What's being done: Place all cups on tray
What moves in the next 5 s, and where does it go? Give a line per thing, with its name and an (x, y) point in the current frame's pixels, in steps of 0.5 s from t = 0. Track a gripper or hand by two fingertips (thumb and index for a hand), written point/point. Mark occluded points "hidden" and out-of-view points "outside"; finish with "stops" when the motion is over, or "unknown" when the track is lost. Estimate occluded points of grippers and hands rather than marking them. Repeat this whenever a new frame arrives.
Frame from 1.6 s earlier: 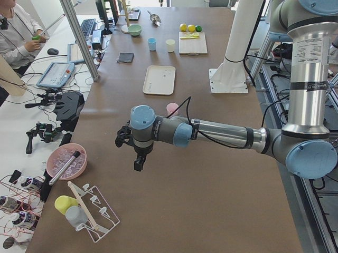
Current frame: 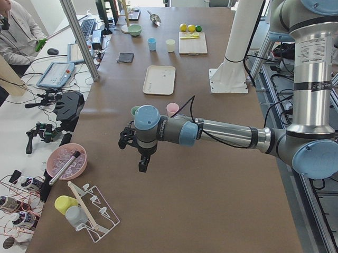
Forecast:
pink cup: (173, 111) hidden hidden hidden (173, 111) (173, 111) (173, 110) (171, 100) (170, 93) (170, 90) (169, 86)
left gripper: (142, 172)/(144, 169) (143, 163)/(144, 160) (144, 154)/(145, 150) (153, 137)/(154, 134) (162, 121)/(163, 117) (168, 115)/(169, 112) (173, 113)/(173, 109) (171, 103)/(171, 100) (169, 96)/(170, 93) (168, 93)/(169, 90) (167, 91)/(167, 87)
right gripper: outside outside outside outside (168, 27)/(168, 25) (168, 30)/(168, 28) (169, 33)/(169, 31) (169, 39)/(169, 36) (169, 42)/(169, 40) (168, 42)/(168, 40) (166, 43)/(166, 40)

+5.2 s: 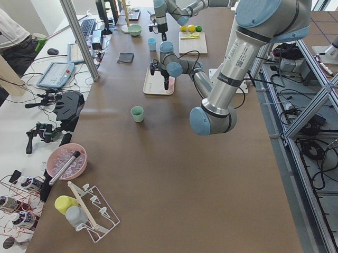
green cup: (137, 114) (137, 114) (138, 113) (138, 112) (139, 110) (140, 106) (142, 88) (146, 87) (151, 86) stops
blue cup: (152, 44) (152, 44) (152, 44) (152, 44) (152, 44) (152, 44) (152, 44) (152, 44) (152, 44) (154, 50) (155, 58)
left gripper: (166, 90)/(167, 86) (150, 100)/(151, 97) (139, 109)/(140, 105) (138, 110)/(139, 107) (137, 112)/(138, 109) (137, 111)/(138, 108) (139, 95)/(140, 92) (145, 92)/(146, 89) (152, 90)/(152, 86) (149, 92)/(149, 89) (143, 96)/(144, 92)
right gripper: (165, 43)/(165, 41) (165, 53)/(165, 51) (164, 58)/(164, 56) (160, 50)/(160, 48) (155, 41)/(155, 39) (151, 35)/(151, 33) (150, 39)/(150, 36) (151, 40)/(151, 38) (152, 41)/(152, 39) (154, 47)/(154, 45) (156, 55)/(156, 53)

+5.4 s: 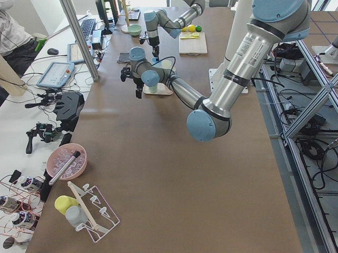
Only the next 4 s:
left gripper: (138, 99)/(139, 95) (137, 98)/(138, 94) (136, 103)/(137, 99) (139, 119)/(140, 115) (141, 136)/(142, 132) (143, 150)/(144, 146) (144, 153)/(145, 150) (144, 155)/(145, 152) (144, 156)/(145, 152)
right gripper: (157, 61)/(157, 59) (154, 49)/(154, 47) (152, 41)/(152, 38) outside outside outside outside outside outside
hand on the left: outside outside (20, 28)/(22, 32) (19, 41)/(20, 44) (18, 53)/(19, 56) (17, 63)/(17, 66) stops
hand on the right: outside outside (32, 36)/(35, 40) (36, 37)/(39, 39) (39, 37)/(43, 39) (42, 37)/(46, 38) stops

